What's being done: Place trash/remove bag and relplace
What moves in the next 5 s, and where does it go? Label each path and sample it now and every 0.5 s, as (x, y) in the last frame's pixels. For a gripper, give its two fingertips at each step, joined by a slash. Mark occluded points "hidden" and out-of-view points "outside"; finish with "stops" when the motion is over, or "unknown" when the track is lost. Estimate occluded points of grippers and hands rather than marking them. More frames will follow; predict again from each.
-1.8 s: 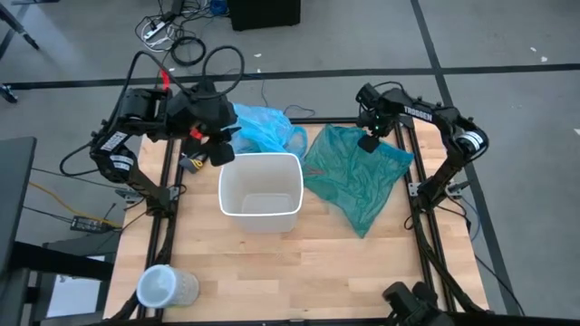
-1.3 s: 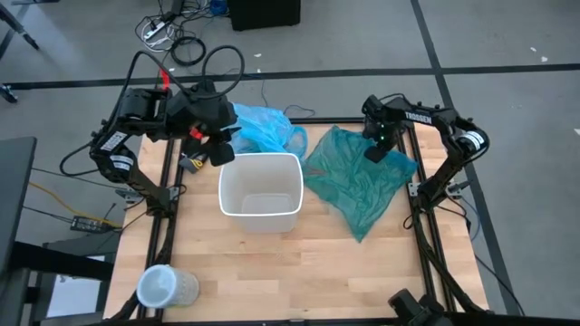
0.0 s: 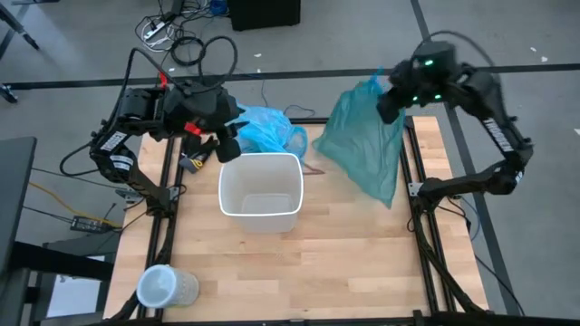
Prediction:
teal plastic trash bag: (363, 139) (353, 106) (312, 122) (292, 125) (272, 128) (267, 131) (271, 135) (275, 138) (275, 142) (272, 142) (272, 137)
robot's left gripper: (244, 112)/(247, 123) (247, 105)/(251, 116) (229, 90)/(234, 101) (208, 79)/(214, 89) (233, 111)/(231, 122) (256, 157)/(256, 159) (259, 181)/(259, 182) (257, 196)/(257, 197) (238, 172)/(238, 173) (260, 197)/(260, 197) (260, 183)/(260, 183)
robot's right gripper: (377, 99)/(377, 99) (358, 69)/(358, 69) (346, 54)/(346, 54) (293, 77)/(293, 77) (301, 54)/(301, 54) (299, 61)/(299, 61) (294, 95)/(294, 95) (294, 104)/(294, 104) (294, 111)/(294, 111) (286, 96)/(286, 96) (285, 117)/(285, 117)

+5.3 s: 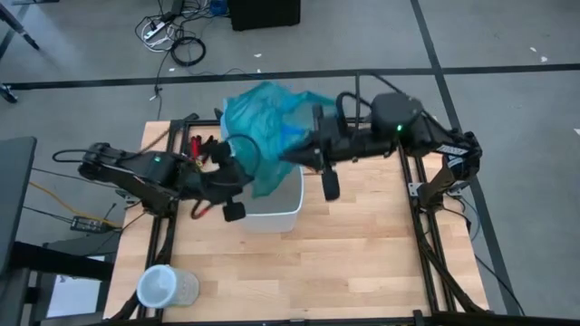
teal plastic trash bag: (272, 133) (278, 155) (283, 171) (289, 179) (295, 187) (297, 185) (295, 183) (290, 181) (288, 180) (285, 179) (278, 180)
robot's left gripper: (254, 179)/(255, 179) (211, 135)/(212, 136) (214, 110)/(214, 111) (228, 151)/(228, 152) (260, 188)/(260, 188) (256, 193)/(256, 194) (261, 198)/(261, 199) (236, 171)/(236, 171) (243, 160)/(243, 160) (249, 168)/(249, 168) (238, 175)/(238, 176)
robot's right gripper: (279, 152)/(279, 152) (306, 209)/(306, 209) (318, 229)/(318, 229) (325, 240)/(325, 240) (332, 242)/(332, 242) (338, 236)/(338, 236) (330, 230)/(330, 230) (326, 223)/(326, 223) (320, 215)/(320, 215) (314, 224)/(314, 224) (305, 203)/(305, 203)

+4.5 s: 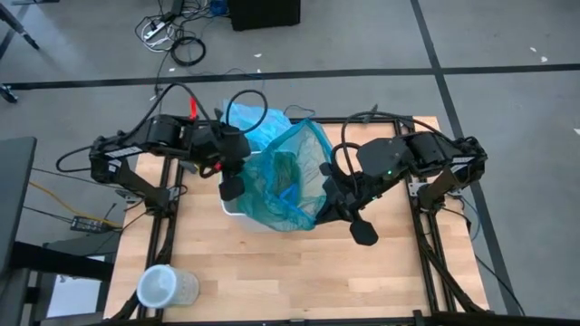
teal plastic trash bag: (285, 179) (278, 180) (273, 181) (272, 181) stops
robot's left gripper: (249, 168)/(249, 168) (238, 175)/(238, 176) (208, 122)/(208, 123) (249, 150)/(249, 151) (252, 161)/(252, 161) (247, 167)/(247, 167) (251, 149)/(251, 150) (256, 178)/(256, 178) (241, 164)/(241, 164) (230, 166)/(230, 166) (229, 156)/(229, 157)
robot's right gripper: (314, 224)/(314, 224) (305, 203)/(305, 203) (281, 202)/(281, 202) (276, 206)/(276, 206) (275, 208)/(275, 208) (272, 209)/(272, 209) (271, 210)/(271, 210) (272, 210)/(272, 210) stops

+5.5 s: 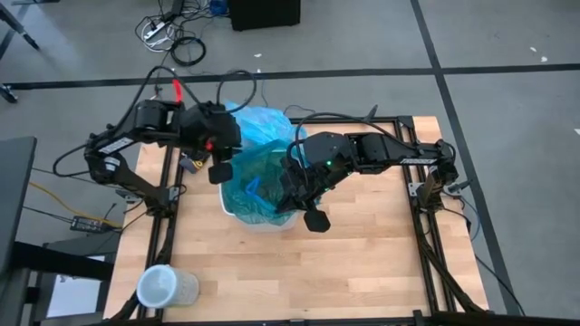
robot's left gripper: (241, 147)/(241, 151) (240, 149)/(240, 157) (235, 149)/(235, 156) (227, 145)/(227, 146) (213, 161)/(214, 161) (218, 154)/(218, 155) (218, 156)/(218, 157) (218, 160)/(218, 161) (216, 163)/(217, 163) (215, 160)/(215, 160) (214, 157)/(214, 158)
robot's right gripper: (275, 211)/(275, 211) (275, 211)/(275, 211) (275, 211)/(275, 211) (275, 211)/(275, 211) (276, 212)/(276, 212) (275, 212)/(275, 212) (281, 214)/(277, 205) (297, 164)/(296, 147) (290, 163)/(290, 148) (292, 155)/(292, 152) (292, 144)/(292, 143)

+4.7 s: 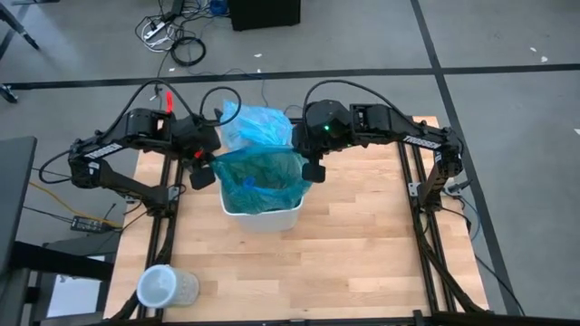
teal plastic trash bag: (261, 178) (260, 177) (262, 179) (263, 187) (265, 191) (267, 190) (270, 187) stops
white rectangular bin: (262, 192) (262, 192) (262, 192) (263, 197) (265, 201) (266, 201) (271, 197) (274, 196) stops
robot's left gripper: (214, 159)/(215, 159) (214, 158)/(214, 158) (215, 172)/(215, 173) (221, 183)/(221, 184) (222, 190)/(222, 190) (222, 187)/(222, 187) (229, 183)/(229, 184) (235, 180)/(235, 180) (242, 176)/(242, 177) (242, 173)/(242, 174) (233, 174)/(233, 175)
robot's right gripper: (292, 150)/(292, 149) (292, 150)/(292, 150) (293, 150)/(293, 150) (299, 162)/(299, 162) (305, 163)/(304, 157) (307, 152)/(306, 141) (301, 190)/(295, 175) (301, 193)/(296, 179) (302, 195)/(301, 194) (302, 198)/(302, 198) (296, 203)/(296, 203)

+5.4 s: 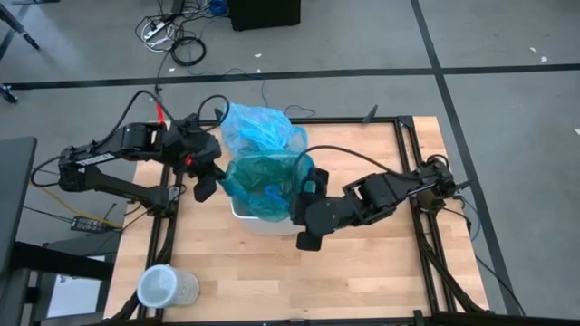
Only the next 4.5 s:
robot's left gripper: (227, 177)/(227, 177) (226, 182)/(226, 182) (226, 183)/(226, 184) (225, 189)/(225, 190) (229, 194)/(229, 194) (225, 205)/(225, 205) (227, 201)/(227, 202) (232, 203)/(232, 203) stops
robot's right gripper: (288, 206)/(288, 206) (291, 207)/(291, 207) (304, 208)/(304, 208) (306, 213)/(306, 213) (310, 214)/(310, 214) (308, 208)/(309, 207) (305, 212)/(309, 199) (308, 192)/(314, 179) (307, 177)/(313, 164) (307, 172)/(311, 160)

